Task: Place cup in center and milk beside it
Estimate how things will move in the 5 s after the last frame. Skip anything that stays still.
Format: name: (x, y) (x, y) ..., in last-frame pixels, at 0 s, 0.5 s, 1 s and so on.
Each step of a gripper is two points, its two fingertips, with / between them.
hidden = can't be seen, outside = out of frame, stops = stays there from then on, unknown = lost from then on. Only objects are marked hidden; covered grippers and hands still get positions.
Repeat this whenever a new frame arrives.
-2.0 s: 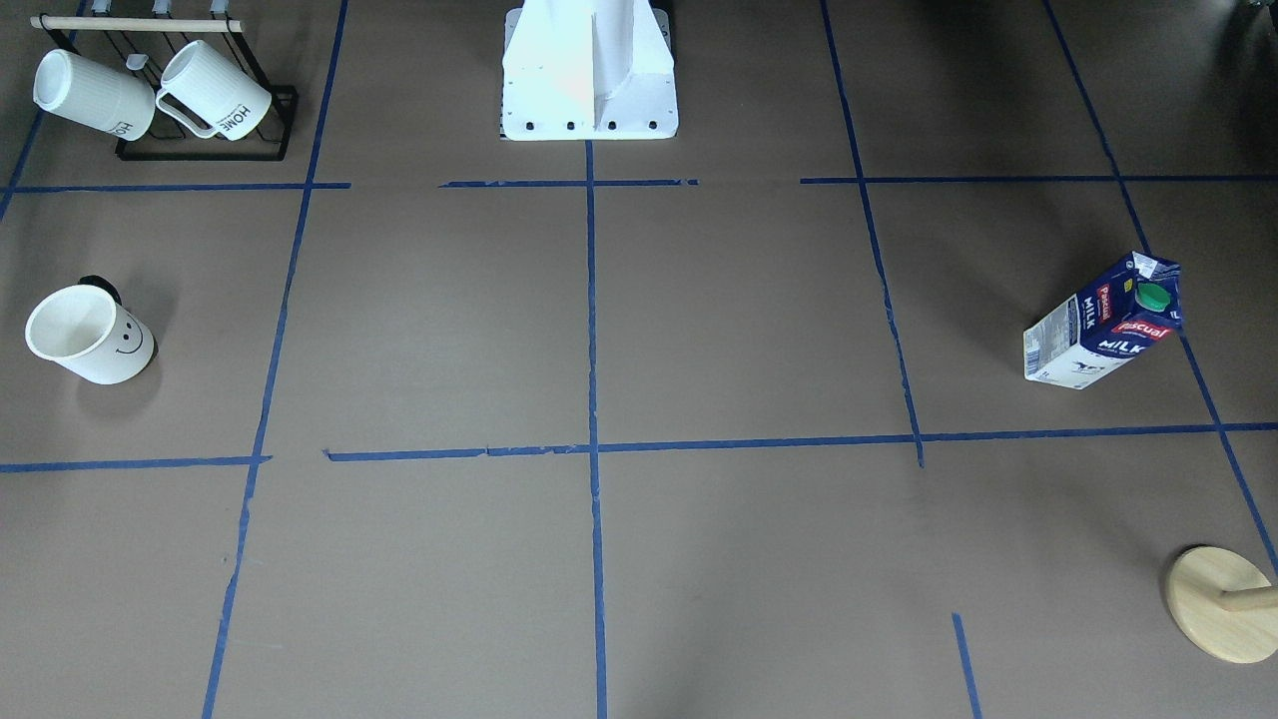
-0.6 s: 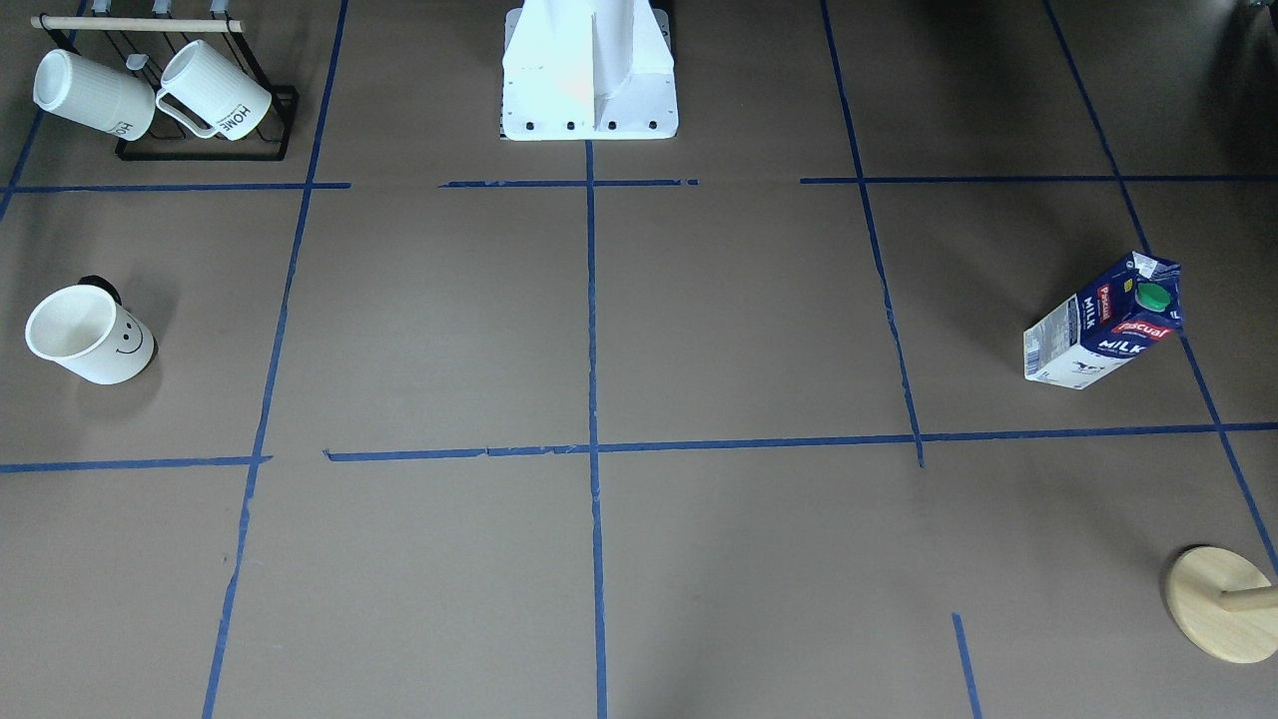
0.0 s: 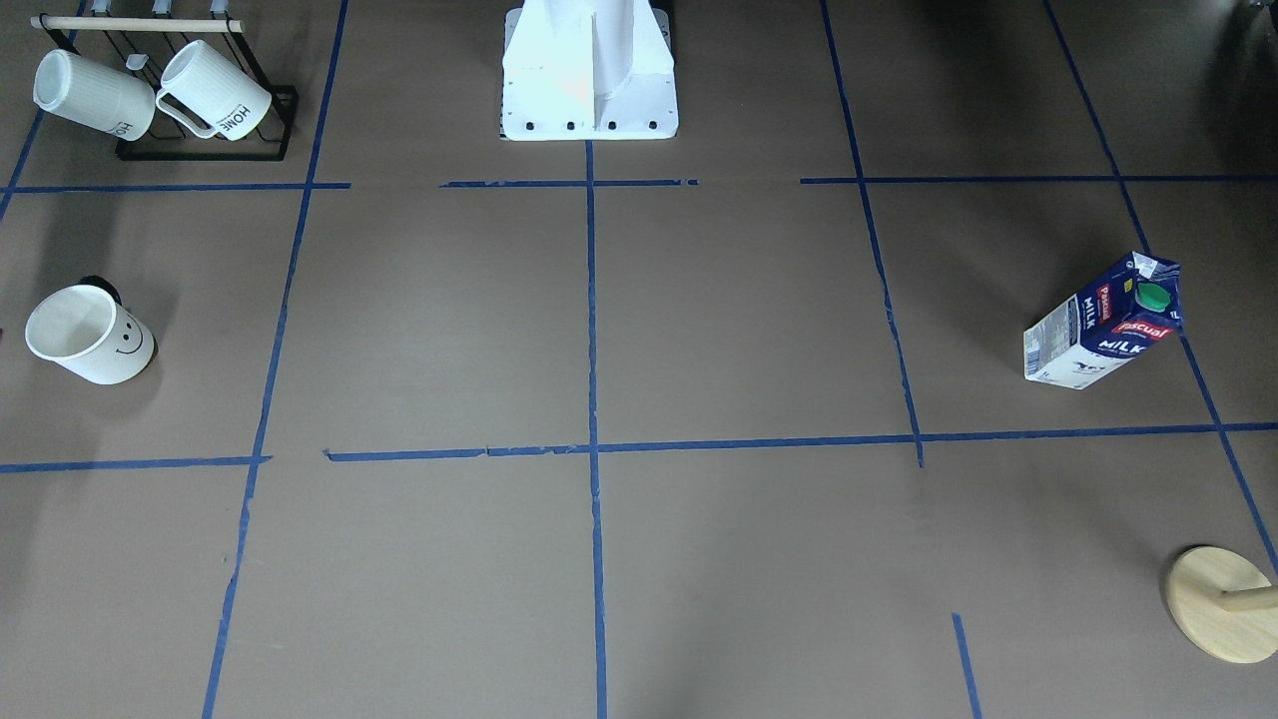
white cup with black handle: (90, 334) (121, 337) (151, 341) (182, 345) (342, 367) (518, 391) (538, 400) stops
robot's left gripper: outside outside outside outside outside outside outside outside (1258, 299)/(1177, 286) (1200, 303)/(1122, 291) (1175, 306)/(1099, 294)
robot's right gripper: outside (70, 336)/outside (70, 339)/(42, 345) (130, 352)/(125, 353) (361, 378)/(356, 379) (496, 393)/(491, 393) (528, 397)/(508, 396) (428, 407)/(352, 401) (254, 401)/(177, 401) stops

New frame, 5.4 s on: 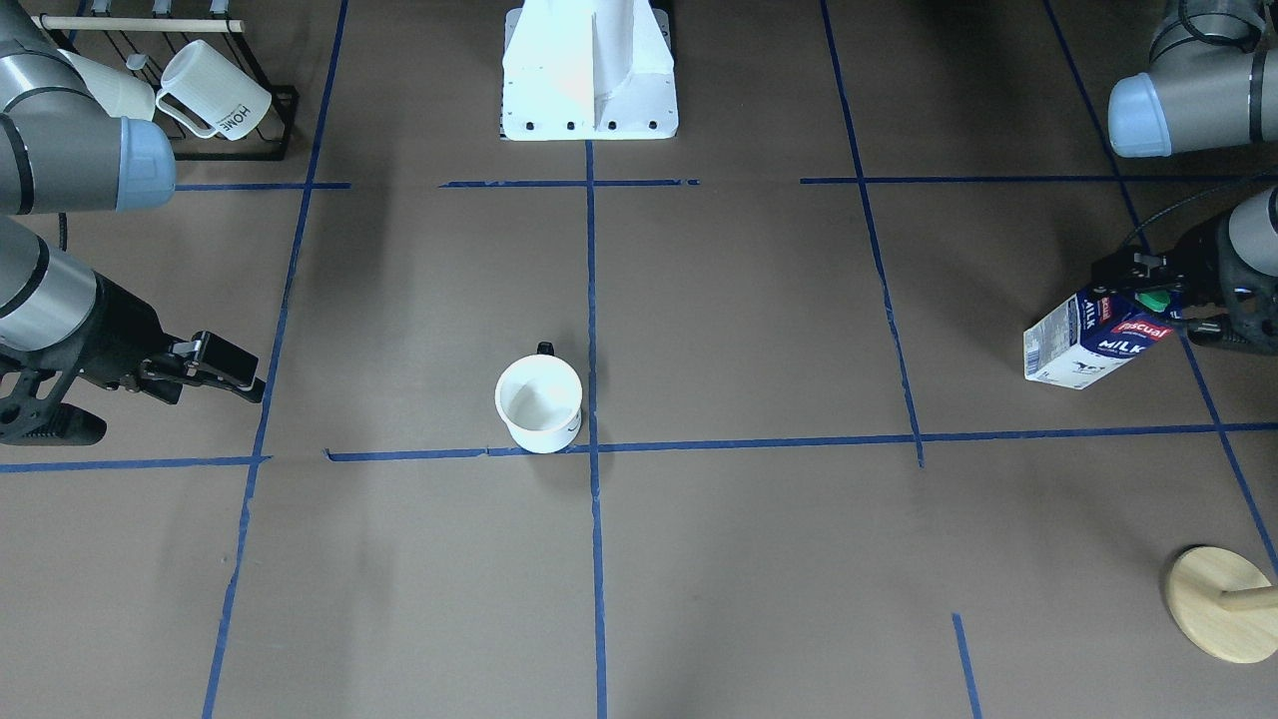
blue and white milk carton: (1102, 324) (934, 313) (765, 302) (661, 317) (626, 328) stops
robot's left gripper: (1161, 307)/(1090, 296) (1100, 312)/(1065, 308) (815, 273)/(781, 274) (653, 289)/(620, 291) (637, 304)/(604, 304) (655, 301)/(575, 300) (767, 266)/(677, 260) (1121, 290)/(1024, 271) outside outside outside
robot's right gripper: (261, 394)/(184, 396) (258, 392)/(181, 394) (245, 394)/(168, 395) (238, 397)/(161, 398) (237, 396)/(159, 397) (236, 396)/(158, 397) (161, 406)/(82, 404) outside outside outside outside

